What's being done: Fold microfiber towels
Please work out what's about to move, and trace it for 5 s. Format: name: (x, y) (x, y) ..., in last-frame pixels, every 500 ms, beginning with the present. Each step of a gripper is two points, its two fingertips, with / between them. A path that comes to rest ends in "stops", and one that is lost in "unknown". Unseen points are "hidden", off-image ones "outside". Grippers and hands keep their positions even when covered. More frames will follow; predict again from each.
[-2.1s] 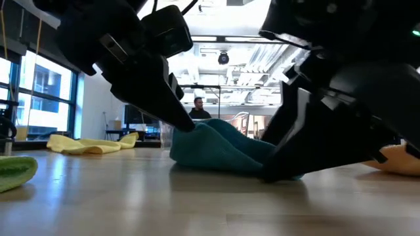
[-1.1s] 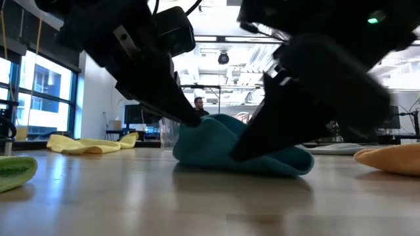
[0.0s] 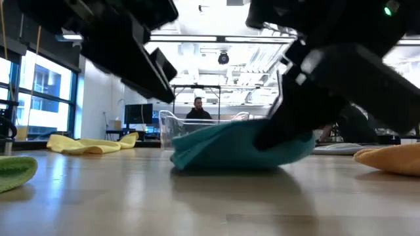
teal microfiber towel: (241, 146) (228, 137) (215, 128) (212, 131) (214, 139) (217, 145) (220, 148) stops
robot's left gripper: (174, 106)/(167, 100) (166, 110)/(153, 109) (170, 123)/(170, 123) (147, 133)/(147, 133) (147, 130)/(147, 130) (146, 130)/(146, 130) (146, 130)/(146, 130) (153, 125)/(153, 125) (182, 122)/(183, 116) (192, 142)/(195, 138) (195, 142)/(195, 142)
robot's right gripper: (258, 144)/(258, 144) (247, 114)/(247, 114) (235, 82)/(235, 82) (222, 110)/(222, 110) (226, 121)/(226, 121) (232, 134)/(232, 134) (231, 133)/(234, 132) (243, 113)/(247, 111) (247, 120)/(260, 128) (238, 134)/(253, 140) (244, 137)/(247, 138)

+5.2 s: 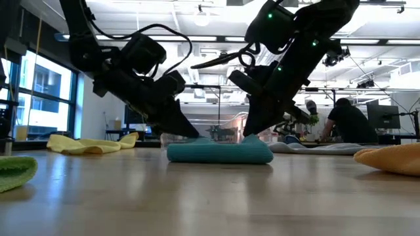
teal microfiber towel: (220, 151) (216, 149) (217, 148) (223, 150) (229, 150) (231, 150) (231, 150) (231, 150) (234, 150) (236, 151) (239, 151)
robot's left gripper: (197, 136)/(197, 136) (193, 131)/(193, 131) (190, 133)/(191, 133) (190, 130)/(191, 126) (193, 136)/(193, 135) (197, 131)/(197, 131) (204, 128)/(204, 128) (205, 153)/(205, 153) (208, 132)/(208, 132) (204, 150)/(204, 150) (201, 156)/(201, 156)
robot's right gripper: (245, 136)/(246, 136) (240, 126)/(240, 126) (246, 146)/(246, 146) (249, 143)/(249, 143) (248, 139)/(248, 139) (245, 144)/(252, 144) (236, 117)/(239, 119) (230, 130)/(230, 131) (239, 139)/(239, 139) (254, 158)/(254, 158) (257, 156)/(257, 156)

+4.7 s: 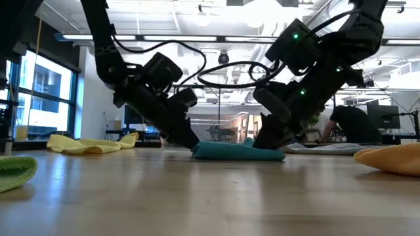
teal microfiber towel: (237, 151) (239, 152) (240, 153) (240, 154) (238, 154) (229, 149) (224, 143) (220, 138) (217, 135) (221, 128) (230, 119)
robot's left gripper: (203, 153)/(203, 153) (200, 157)/(200, 157) (198, 128)/(198, 128) (189, 127)/(189, 127) (192, 126)/(191, 120) (193, 125)/(192, 115) (198, 135)/(198, 126) (206, 131)/(205, 121) (220, 126)/(218, 120) (219, 120)/(219, 119) (227, 103)/(227, 103)
robot's right gripper: (254, 159)/(254, 159) (270, 152)/(270, 152) (265, 135)/(265, 135) (256, 130)/(265, 139) (241, 150)/(251, 158) (231, 140)/(232, 140) (224, 123)/(224, 123) (223, 118)/(223, 118) (220, 112)/(220, 112) (244, 87)/(246, 88) (277, 106)/(279, 119)

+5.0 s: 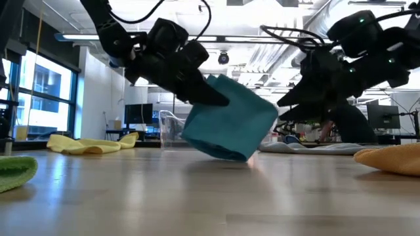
teal microfiber towel: (230, 119) (235, 116) (236, 115) (231, 112) (226, 109) (217, 124) (225, 144) (231, 149) (236, 150) (240, 151) (245, 152)
robot's left gripper: (227, 103)/(227, 103) (232, 97)/(232, 97) (225, 98)/(224, 92) (225, 88)/(223, 82) (219, 85)/(219, 85) (204, 102)/(204, 101) (200, 109)/(202, 102) (196, 96)/(196, 92) (192, 101)/(192, 101) (190, 108)/(190, 108) (194, 102)/(194, 102)
robot's right gripper: (277, 106)/(279, 119) (261, 96)/(259, 108) (257, 96)/(257, 98) (257, 95)/(257, 96) (247, 90)/(247, 90) (232, 105)/(232, 105) (246, 140)/(247, 140) (266, 145)/(274, 153) (246, 123)/(247, 124) (259, 156)/(259, 157) (250, 107)/(250, 111)

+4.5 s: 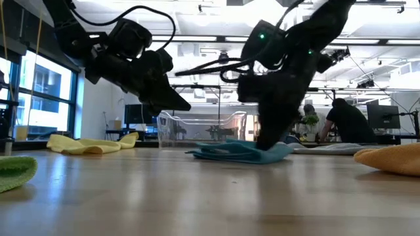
teal microfiber towel: (240, 151) (245, 152) (251, 152) (256, 153) (236, 144) (232, 143) (231, 147) (231, 151) (229, 151) (228, 151) (222, 148)
robot's left gripper: (190, 108)/(190, 108) (194, 102)/(194, 102) (185, 114)/(185, 114) (184, 115)/(184, 115) (178, 127)/(178, 127) (187, 157)/(187, 157) (189, 159)/(189, 159) (183, 149)/(184, 148) (180, 140)/(183, 129) (186, 138)/(190, 126) (187, 136)/(189, 125)
robot's right gripper: (259, 156)/(259, 157) (250, 107)/(250, 111) (235, 137)/(236, 142) (234, 134)/(235, 134) (220, 117)/(220, 117) (210, 111)/(210, 111) (204, 124)/(204, 124) (205, 113)/(209, 120) (259, 138)/(270, 148) (242, 144)/(254, 156) (234, 140)/(234, 140)

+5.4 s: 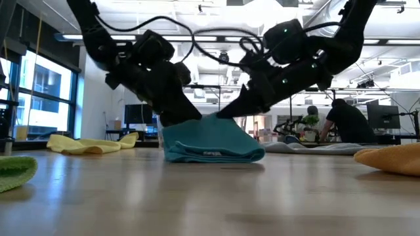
teal microfiber towel: (212, 140) (207, 130) (202, 121) (200, 103) (204, 90) (203, 86) (204, 84) (205, 83) (208, 79) (203, 83) (199, 87)
robot's left gripper: (200, 127)/(200, 119) (198, 131)/(195, 126) (195, 115)/(195, 115) (198, 88)/(198, 88) (203, 74)/(203, 74) (203, 71)/(203, 71) (206, 69)/(206, 69) (206, 69)/(206, 69) (208, 68)/(208, 68) (205, 70)/(205, 70) (194, 79)/(193, 79)
robot's right gripper: (218, 116)/(218, 116) (213, 104)/(213, 104) (218, 90)/(221, 93) (218, 73)/(222, 82) (226, 59)/(224, 71) (220, 62)/(216, 74) (221, 61)/(215, 75) (215, 68)/(212, 79) (219, 62)/(212, 77) (215, 63)/(209, 69) (208, 67)/(208, 67)

